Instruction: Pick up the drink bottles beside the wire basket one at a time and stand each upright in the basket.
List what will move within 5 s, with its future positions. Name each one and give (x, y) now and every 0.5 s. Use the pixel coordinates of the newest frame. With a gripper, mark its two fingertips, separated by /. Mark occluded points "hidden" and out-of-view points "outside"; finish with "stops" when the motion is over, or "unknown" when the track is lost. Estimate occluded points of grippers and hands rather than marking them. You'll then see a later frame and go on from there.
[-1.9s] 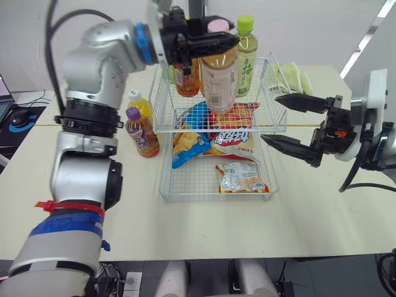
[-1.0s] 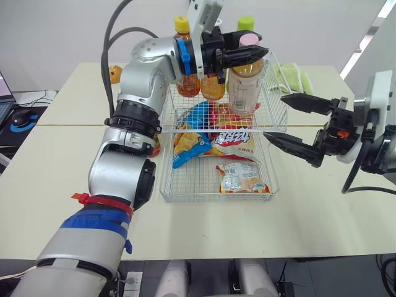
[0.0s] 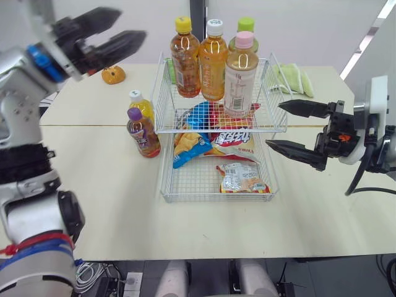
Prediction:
pink-capped drink bottle: (241, 77) (244, 78) (246, 78) (247, 79) (248, 79) (249, 79) (248, 79) (247, 78) stops
purple-capped tea bottle: (143, 134) (146, 134) (148, 133) (149, 133) (151, 133) (151, 132) (150, 132) (149, 132) (147, 132) (123, 123) (101, 76)
yellow drink bottle with white cap: (142, 116) (145, 116) (148, 116) (149, 116) (150, 115) (150, 115) (150, 115) (149, 115) stops
left gripper: (121, 11)/(147, 33) (76, 109)/(104, 117) (63, 152)/(94, 154) (69, 155)/(100, 157) (87, 134)/(118, 139) (113, 114)/(142, 123) (127, 108)/(153, 117) (131, 108)/(153, 114) (133, 110)/(147, 113) (108, 89)/(121, 99) (86, 32)/(98, 37)
right gripper: (278, 105)/(265, 141) (283, 113)/(270, 149) (275, 122)/(266, 161) (264, 126)/(259, 166) (258, 122)/(253, 163) (256, 120)/(250, 161) (257, 121)/(250, 162) (258, 121)/(251, 162) (257, 121)/(251, 163) (256, 117)/(249, 159) (256, 102)/(247, 143)

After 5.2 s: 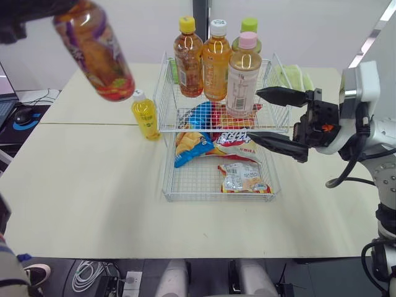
pink-capped drink bottle: (243, 77) (243, 77) (241, 77) (239, 77) (237, 77) (235, 77) (237, 78) (242, 78) stops
purple-capped tea bottle: (94, 47) (169, 58) (199, 71) (202, 76) (202, 77) (202, 79) (204, 79) (209, 80) stops
left gripper: (77, 0)/(90, 0) (164, 7)/(174, 19) (201, 25)/(209, 42) (197, 27)/(207, 40) (182, 16)/(197, 23) (168, 4)/(187, 7) (129, 57)/(154, 57) (72, 152)/(106, 153) (66, 159)/(101, 161) (81, 144)/(114, 148) (95, 119)/(126, 124)
right gripper: (256, 93)/(246, 133) (260, 89)/(248, 128) (263, 89)/(248, 127) (262, 89)/(246, 127) (260, 89)/(245, 127) (259, 88)/(244, 126) (249, 87)/(238, 127) (233, 86)/(228, 130) (234, 82)/(227, 126) (244, 81)/(231, 121) (239, 81)/(226, 124)

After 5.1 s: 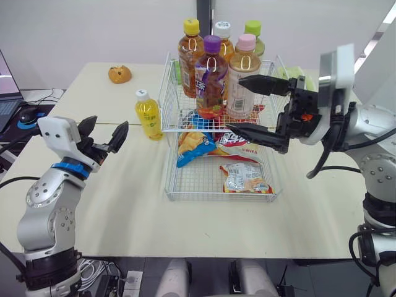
yellow drink bottle with white cap: (148, 115) (149, 115) (148, 115) (148, 115) (138, 114) (122, 112) (118, 76) (136, 31) (163, 49) (169, 73) (173, 76)
left gripper: (97, 116)/(127, 121) (112, 98)/(141, 103) (127, 90)/(152, 96) (137, 89)/(154, 93) (131, 85)/(144, 89) (113, 79)/(126, 84) (109, 40)/(124, 45) (129, 2)/(142, 3) (163, 0)/(176, 6) (169, 28)/(180, 39) (172, 29)/(186, 45)
right gripper: (238, 81)/(225, 125) (236, 80)/(225, 125) (236, 80)/(225, 124) (237, 79)/(224, 122) (235, 79)/(222, 122) (232, 82)/(219, 125) (227, 81)/(214, 127) (223, 83)/(211, 127) (226, 81)/(213, 125) (231, 83)/(215, 127) (231, 83)/(216, 126)

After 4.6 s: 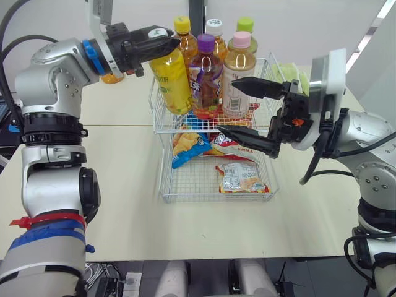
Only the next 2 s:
yellow drink bottle with white cap: (170, 74) (174, 76) (173, 77) (176, 77) (180, 77)
left gripper: (171, 30)/(181, 41) (172, 29)/(187, 46) (163, 5)/(181, 29) (90, 43)/(118, 58) (73, 110)/(101, 119)
right gripper: (231, 83)/(215, 126) (231, 83)/(216, 126) (231, 84)/(216, 127) (232, 80)/(218, 121) (310, 63)/(293, 98)

